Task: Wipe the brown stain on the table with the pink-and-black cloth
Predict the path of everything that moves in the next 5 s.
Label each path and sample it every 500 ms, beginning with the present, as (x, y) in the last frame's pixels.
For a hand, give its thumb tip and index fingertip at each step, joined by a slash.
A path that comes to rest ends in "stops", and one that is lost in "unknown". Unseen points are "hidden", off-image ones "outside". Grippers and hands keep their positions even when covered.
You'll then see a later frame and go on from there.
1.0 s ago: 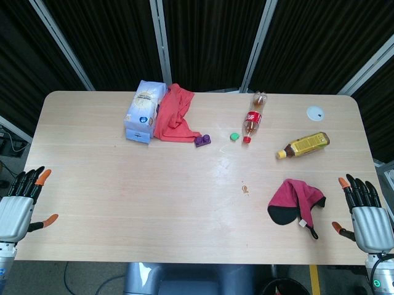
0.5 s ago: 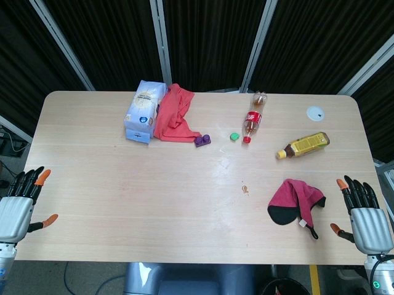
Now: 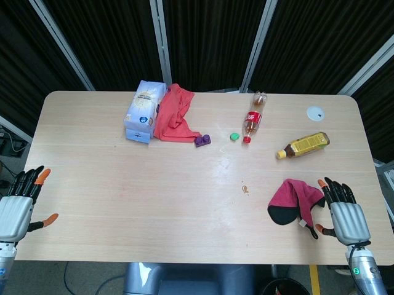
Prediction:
pink-and-black cloth: (295, 203) (295, 203) (295, 203) (295, 202) (292, 200) (281, 200) (254, 191) (250, 191) (272, 191) (278, 194) (238, 197)
right robot hand: (316, 225)/(318, 180) (300, 221)/(303, 178) (302, 216)/(306, 176) (297, 211)/(300, 173) (297, 205)/(300, 184) (288, 197)/(286, 189) (263, 187)/(260, 180) (258, 189)/(254, 182) (285, 189)/(281, 181) (279, 193)/(276, 186) (233, 195)/(229, 189)

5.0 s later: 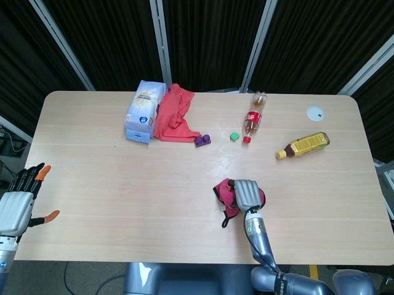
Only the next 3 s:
pink-and-black cloth: (238, 197) (243, 189) (276, 185) (284, 180) (283, 184) stops
right robot hand: (233, 195)/(229, 189) (249, 187)/(247, 179) (287, 183)/(285, 175) (298, 182)/(295, 166) (301, 194)/(303, 154) (310, 204)/(313, 160) (329, 222)/(335, 179)

